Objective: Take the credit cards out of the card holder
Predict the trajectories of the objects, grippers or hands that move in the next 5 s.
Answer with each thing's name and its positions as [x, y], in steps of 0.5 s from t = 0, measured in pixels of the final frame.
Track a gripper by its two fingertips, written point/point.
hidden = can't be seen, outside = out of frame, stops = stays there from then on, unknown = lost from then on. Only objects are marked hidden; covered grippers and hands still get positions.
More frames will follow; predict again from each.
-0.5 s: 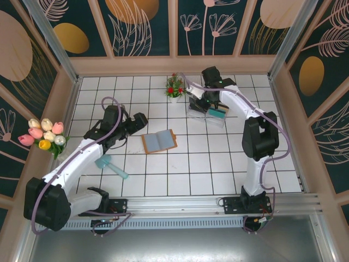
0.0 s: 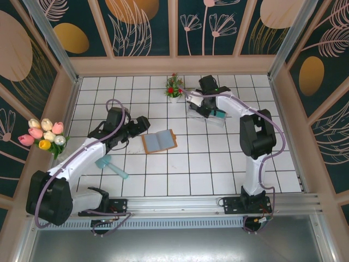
orange leather card holder: [159, 141] [159, 141] [159, 141] [159, 141] [159, 141] [159, 141] [161, 140] [163, 138] [165, 137] [165, 135] [162, 132]
robot's left gripper: [132, 130]/[147, 121] [133, 132]/[148, 123] [134, 133]/[149, 124] [135, 133]/[149, 124] [135, 133]/[150, 124] [134, 137]/[148, 129] [138, 144]/[147, 138] [148, 138]/[151, 137] [156, 131]/[157, 131] [158, 130]/[158, 130] [152, 125]/[154, 124]
robot's right gripper: [199, 111]/[199, 110] [198, 108]/[198, 108] [198, 106]/[198, 105] [198, 108]/[198, 107] [200, 108]/[201, 105] [195, 97]/[198, 92] [170, 122]/[174, 121] [167, 138]/[172, 138] [167, 138]/[171, 139] [165, 138]/[169, 139] [175, 133]/[180, 134]

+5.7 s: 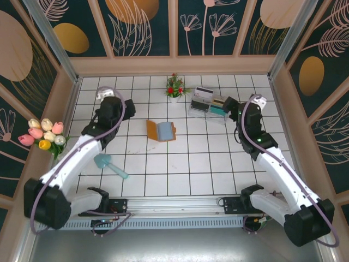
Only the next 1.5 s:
robot's left gripper: [107, 107]/[127, 100] [87, 128]/[107, 119] [87, 130]/[107, 123] [89, 123]/[109, 118]
robot's right gripper: [229, 102]/[247, 110] [244, 121]/[263, 129] [240, 125]/[260, 130] [237, 121]/[256, 124]

